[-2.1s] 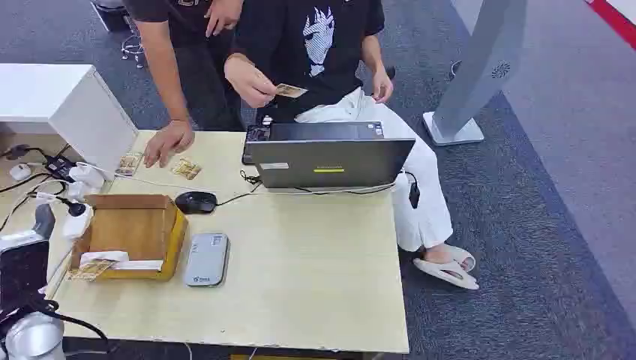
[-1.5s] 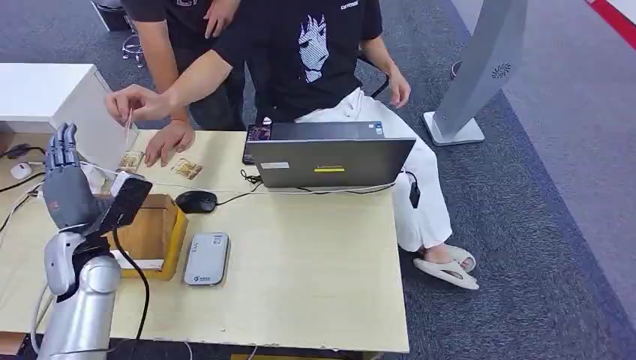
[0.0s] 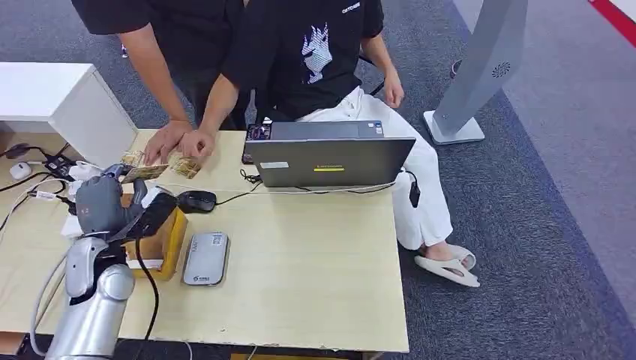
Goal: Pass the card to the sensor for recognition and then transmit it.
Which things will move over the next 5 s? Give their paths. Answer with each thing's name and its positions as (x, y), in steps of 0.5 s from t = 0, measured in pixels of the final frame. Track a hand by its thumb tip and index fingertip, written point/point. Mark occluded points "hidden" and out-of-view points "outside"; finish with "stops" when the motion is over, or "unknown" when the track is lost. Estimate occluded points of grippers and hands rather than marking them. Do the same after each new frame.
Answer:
gold patterned card: (145, 173) (163, 181) (195, 202) (205, 214) (202, 220) (204, 232) (208, 239) (210, 239) (208, 233) (201, 216) (194, 199)
gold patterned card: (186, 169) (186, 169) (186, 169) (186, 169) (186, 169) (186, 169) (181, 170) (174, 171) (170, 172) (174, 172) (178, 172)
gray robot hand: (139, 180)/(129, 167) (157, 187)/(149, 174) (188, 206)/(183, 193) (198, 217)/(195, 203) (195, 224)/(194, 208) (200, 236)/(203, 221) (206, 243)/(211, 230) (208, 245)/(213, 233) (205, 238)/(209, 227) (197, 220)/(199, 207) (189, 202)/(189, 187)
seated person's left hand (as seen): (198, 154)/(187, 157) (185, 153)/(179, 153) (185, 155)/(179, 155) (186, 155)/(180, 156) (186, 156)/(180, 157) (186, 156)/(180, 158) (187, 160)/(179, 161) (188, 166)/(175, 165) (189, 170)/(173, 170) (189, 173)/(173, 175) (190, 176)/(174, 180)
standing person's left hand (as seen): (179, 150)/(163, 163) (177, 150)/(162, 165) (177, 150)/(162, 165) (177, 150)/(162, 165) (173, 149)/(160, 164) (122, 155)/(107, 174) (109, 144)/(95, 163) (143, 118)/(135, 132) (153, 102)/(149, 114) (129, 102)/(124, 115) (105, 102)/(99, 116)

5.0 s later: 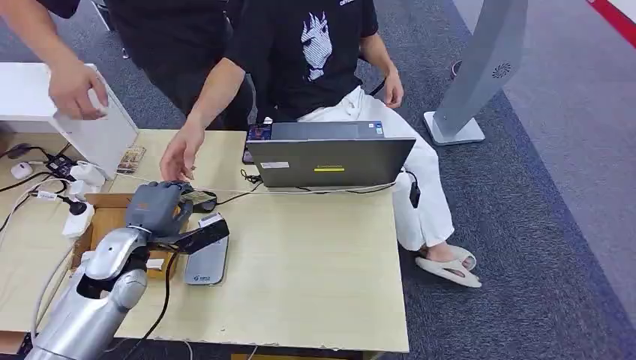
gold patterned card: (194, 199) (194, 197) (191, 192) (191, 190) (192, 183) (197, 153) (181, 162) stops
gray robot hand: (189, 202)/(189, 187) (190, 201)/(190, 185) (186, 197)/(186, 181) (185, 195)/(185, 179) (182, 192)/(178, 168) (169, 178)/(143, 118) (166, 175)/(136, 108) (157, 198)/(126, 134) (143, 244)/(109, 182) (140, 286)/(113, 222) (111, 302)/(83, 237)
seated person's left hand (as seen): (190, 176)/(174, 180) (206, 188)/(191, 190) (204, 186)/(193, 191) (203, 184)/(192, 189) (201, 180)/(192, 187) (190, 149)/(187, 156) (172, 158)/(167, 165) (160, 160)/(153, 166) (160, 161)/(149, 166) (168, 169)/(155, 175) (168, 179)/(149, 185)
seated person's right hand (as seen): (386, 102)/(390, 107) (386, 103)/(390, 108) (383, 105)/(387, 110) (382, 106)/(386, 111) (381, 107)/(385, 112) (381, 107)/(385, 112) (380, 109)/(383, 115) (378, 112)/(382, 118) stops
standing person's left hand (as seen): (105, 102)/(99, 116) (185, 77)/(181, 87) (204, 78)/(200, 88) (224, 55)/(220, 64) (229, 28)/(226, 37) (224, 8)/(219, 15) outside outside outside outside outside

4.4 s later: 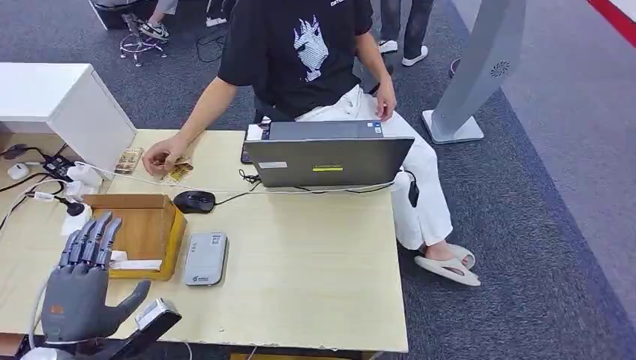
gold patterned card: hidden hidden (91, 269) (91, 269) (91, 269) (91, 269) (91, 269) (91, 269) (90, 273) (95, 277) (112, 269)
yellow cardboard box: (128, 237) (128, 237) (128, 237) (128, 237) (128, 237) (128, 237) (128, 237) (128, 237) (127, 240) (127, 244) (142, 233)
gray robot hand: (146, 282)/(119, 219) (117, 299)/(89, 234) (87, 315)/(60, 249) (66, 324)/(36, 260) (51, 327)/(18, 268) (56, 318)/(22, 261) (61, 318)/(29, 264) (62, 318)/(31, 265) (62, 318)/(31, 265) (109, 290)/(83, 235) (132, 283)/(112, 228)
seated person's left hand (as seen): (168, 167)/(156, 173) (168, 177)/(150, 183) (168, 187)/(144, 193) (170, 194)/(145, 198) (172, 200)/(150, 200) (173, 201)/(151, 200) (175, 201)/(151, 200) (175, 201)/(151, 200) (174, 204)/(149, 203) (172, 206)/(148, 208) (183, 192)/(161, 196)

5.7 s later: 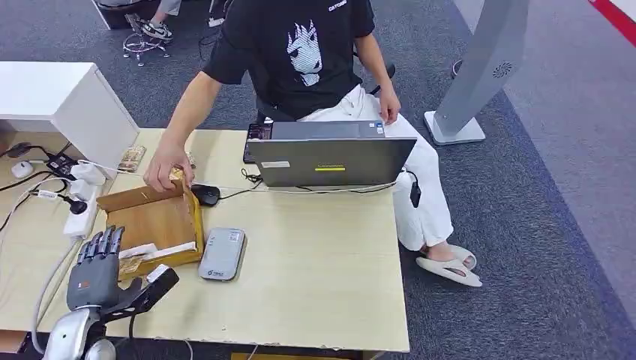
gold patterned card: (124, 266) (126, 265) (127, 264) (128, 264) (117, 223) (105, 177) (105, 156) (104, 147) (105, 141) (118, 221) (130, 304)
yellow cardboard box: (153, 228) (154, 228) (154, 228) (155, 228) (149, 231) (141, 235) stops
gray robot hand: (138, 279)/(122, 228) (138, 273)/(127, 234) (137, 267)/(131, 240) (137, 261)/(135, 247) (130, 226)/(125, 212) (119, 182)/(112, 168) (116, 160)/(111, 145) (113, 152)/(109, 136) (113, 147)/(108, 131) (127, 166)/(114, 126) (141, 189)/(120, 126)
seated person's left hand (as seen): (190, 184)/(169, 189) (190, 184)/(170, 189) (190, 184)/(170, 189) (191, 184)/(171, 189) (188, 191)/(166, 194) (157, 179)/(143, 189) (112, 146)/(114, 169) (109, 139)/(112, 158) (110, 135)/(112, 151) (115, 156)/(109, 165) (119, 196)/(105, 200)

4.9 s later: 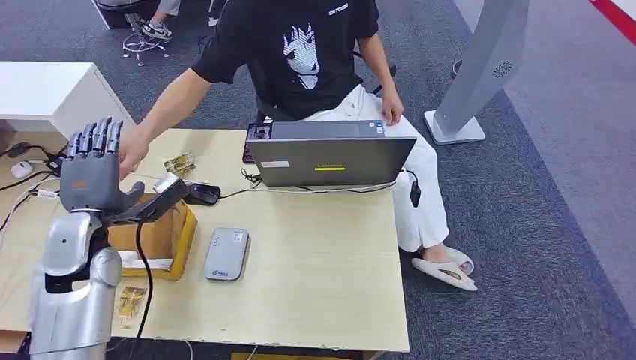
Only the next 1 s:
gray robot hand: (140, 185)/(119, 122) (143, 203)/(125, 139) (139, 211)/(118, 148)
seated person's left hand (as seen): (119, 177)/(105, 179) (118, 272)/(102, 283) (48, 317)/(27, 323)
seated person's right hand (as seen): (386, 119)/(391, 124) (400, 120)/(406, 126) (421, 98)/(428, 103)

